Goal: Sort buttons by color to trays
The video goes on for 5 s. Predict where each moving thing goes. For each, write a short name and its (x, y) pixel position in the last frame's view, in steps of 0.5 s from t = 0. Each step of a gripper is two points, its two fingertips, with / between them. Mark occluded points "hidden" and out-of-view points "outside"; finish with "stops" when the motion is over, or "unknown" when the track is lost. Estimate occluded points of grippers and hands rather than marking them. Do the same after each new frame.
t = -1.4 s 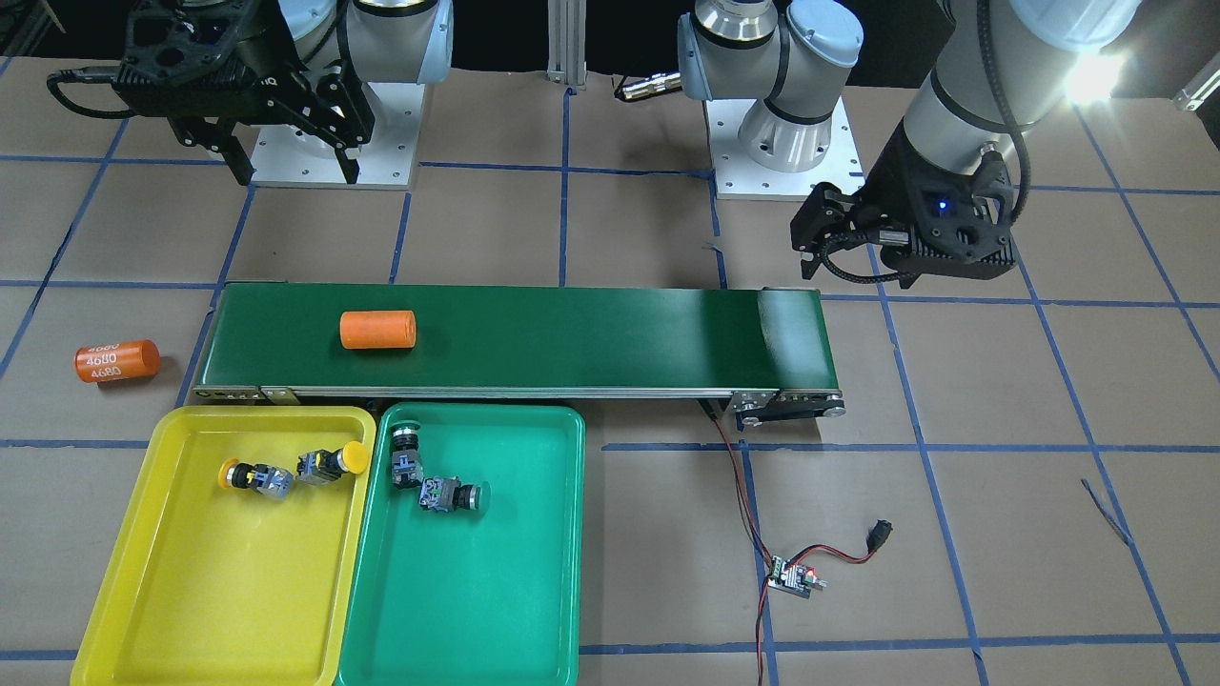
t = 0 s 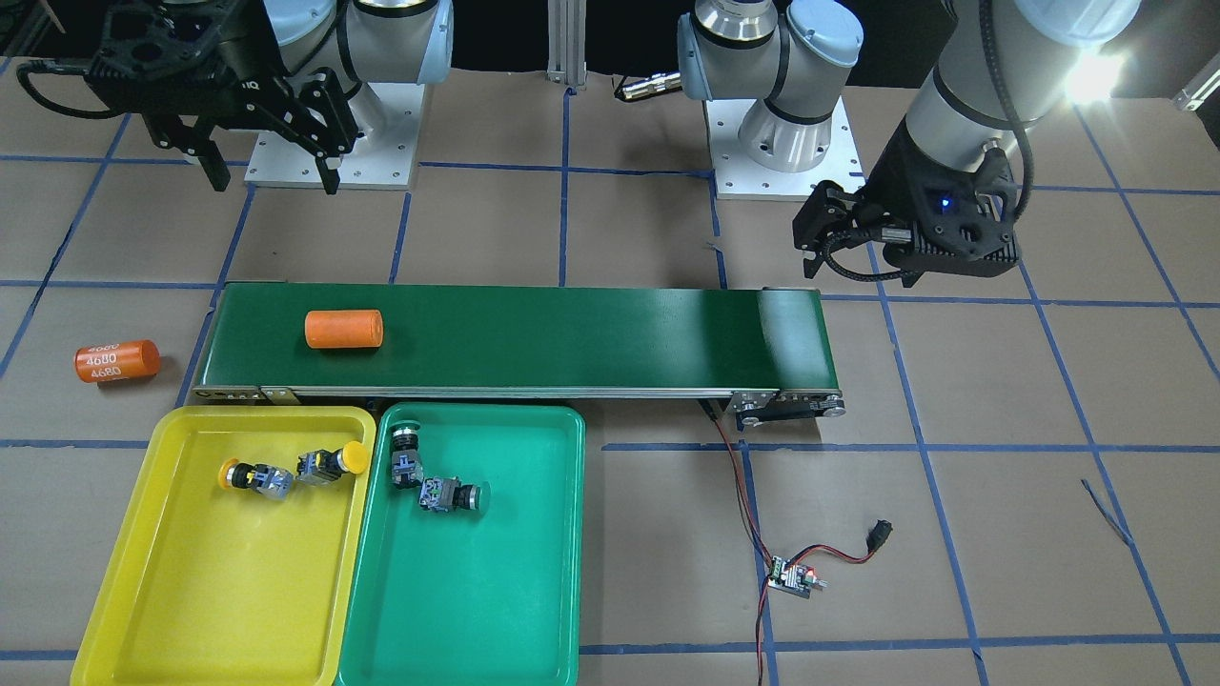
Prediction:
plain orange cylinder: (343, 330) (329, 330) (315, 328) (301, 328) (289, 328) (277, 328) (266, 328) (251, 328) (236, 328) (223, 327) (208, 329)
robot's right gripper: (327, 197)/(226, 194) (323, 221)/(220, 219) (331, 232)/(226, 234) (338, 214)/(238, 215) (341, 212)/(241, 213) (338, 215)/(237, 217) (332, 235)/(228, 237) stops

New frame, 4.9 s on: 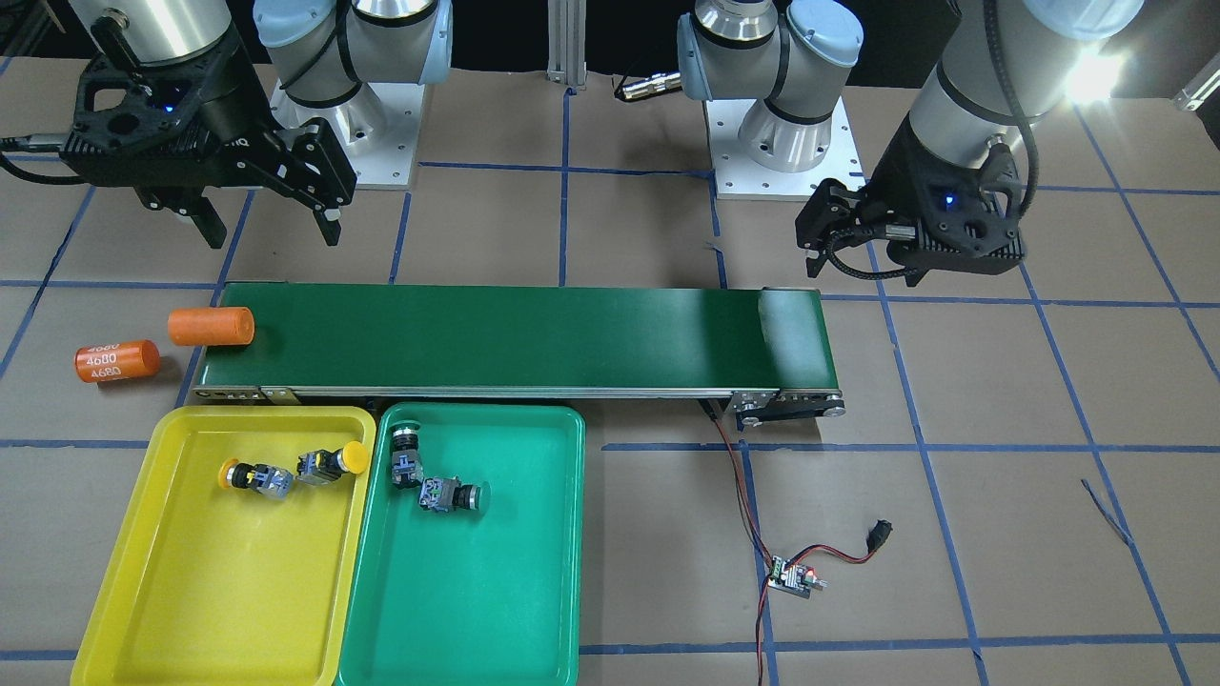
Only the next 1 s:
plain orange cylinder: (212, 326) (180, 356) (151, 383)
orange cylinder with white lettering: (116, 360) (101, 361) (88, 362)

